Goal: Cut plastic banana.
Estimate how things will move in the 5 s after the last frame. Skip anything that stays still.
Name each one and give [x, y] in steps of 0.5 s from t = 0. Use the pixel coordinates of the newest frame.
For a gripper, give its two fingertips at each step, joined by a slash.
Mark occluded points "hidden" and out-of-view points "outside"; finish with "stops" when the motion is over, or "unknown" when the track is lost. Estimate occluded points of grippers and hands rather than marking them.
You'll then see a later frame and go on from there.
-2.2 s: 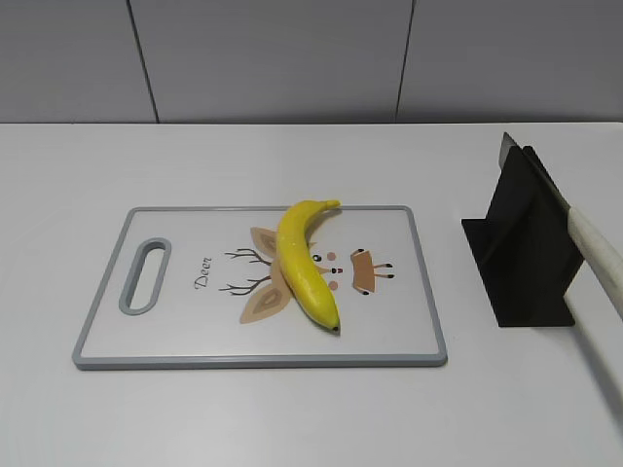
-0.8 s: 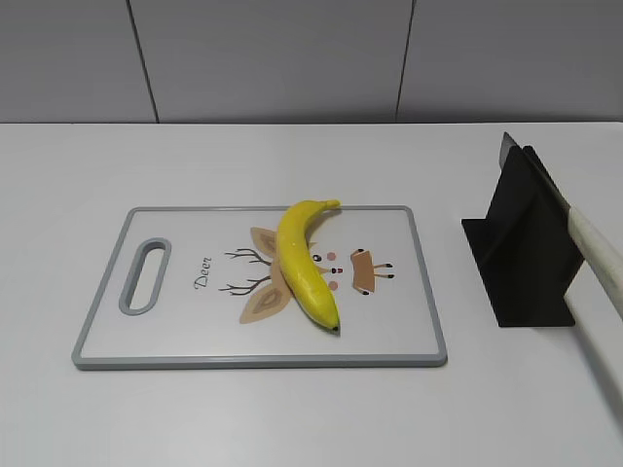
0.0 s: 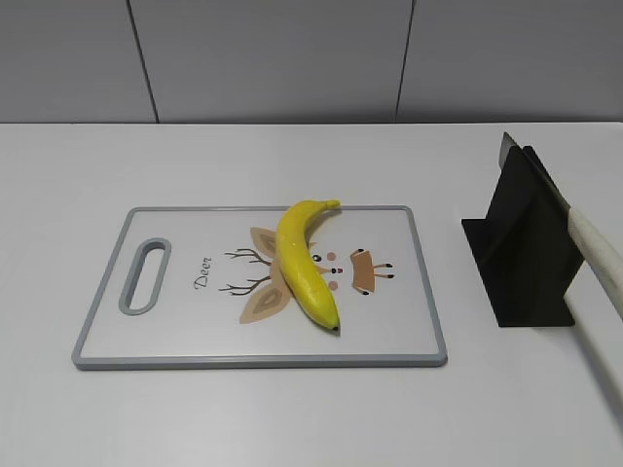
knife with white handle: [567, 216] [567, 216] [567, 216] [567, 216] [567, 216] [567, 216] [567, 216] [574, 209] [576, 194] [570, 166] [557, 113]
robot's right gripper: outside outside outside [603, 280]/outside [596, 289]/outside [601, 314]/outside [600, 307]/[621, 304] [610, 298]/outside [620, 283]/outside outside [616, 179]/outside

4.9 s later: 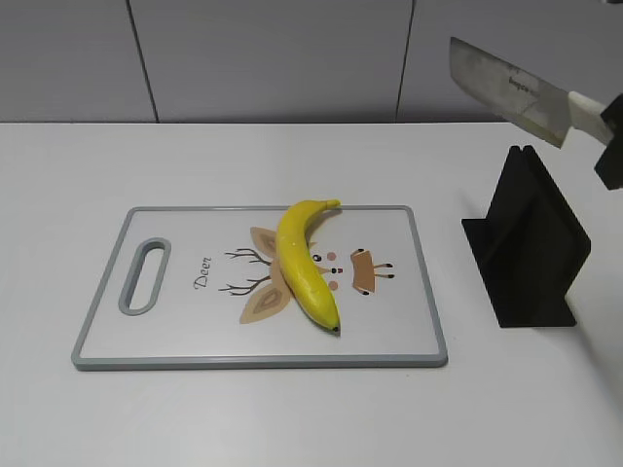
knife with white handle: [562, 111] [533, 121] [505, 132] [459, 137] [408, 141] [356, 145] [340, 158] [338, 175] [336, 192] [336, 210] [337, 227]
robot's left gripper: outside outside outside/[9, 64] [40, 14]/[58, 75] [138, 90]/[129, 142] [220, 97]/[211, 145] [228, 124]/[221, 156] [222, 146]/[222, 146] [229, 188]/[229, 188] [237, 219]/[237, 219] [243, 239]/[243, 239]
robot's right gripper: [621, 179]/outside [605, 194]/[619, 184] [588, 191]/[599, 181] [502, 167]/[509, 157] [453, 179]/[453, 166] [432, 172]/[431, 159] [424, 169]/[423, 156] [420, 168]/[419, 155] [408, 207]/[407, 195] [404, 232]/[404, 220] [404, 249]/[403, 237]

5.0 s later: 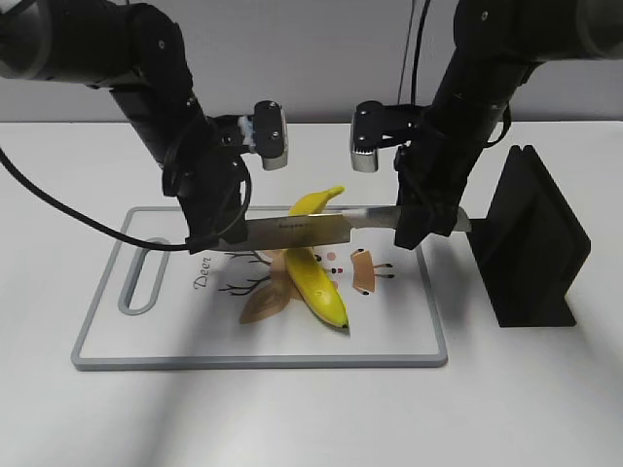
knife with white handle: [337, 227] [341, 231] [345, 233] [343, 209] [340, 146] [336, 117] [352, 105] [403, 87] [518, 81] [566, 115] [586, 160]
robot's left gripper: [243, 239]/[243, 239] [247, 237]/[247, 237] [250, 240]/[250, 240] [243, 219]/[243, 219] [228, 152]/[228, 152] [213, 130]/[212, 142] [197, 43]/[213, 96] outside/[132, 22] outside/[43, 52] outside outside
robot's right gripper: [403, 247]/[403, 236] [406, 261]/[405, 249] [407, 264]/[407, 252] [405, 236]/[405, 223] [410, 170]/[410, 155] [406, 154]/[405, 140] [414, 140]/[417, 127] [454, 109]/[462, 97] [575, 131]/[593, 121] outside outside

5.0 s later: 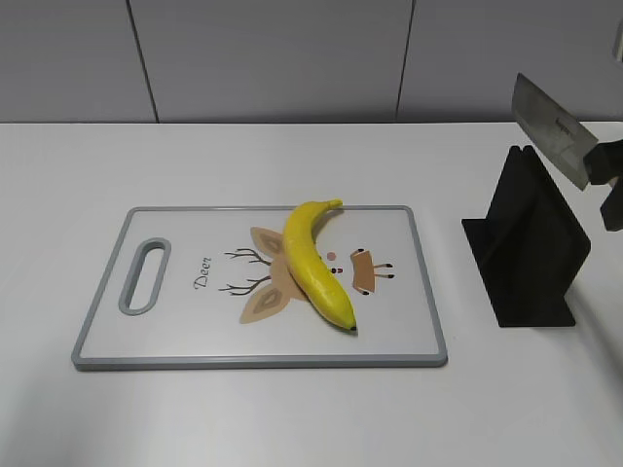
knife with white handle: [586, 160] [578, 185] [574, 203] [565, 207] stops
robot's right gripper: outside [619, 256]/outside [604, 270]/outside [590, 275]/[611, 275] [589, 273]/[611, 273] [566, 258]/outside outside outside outside stops

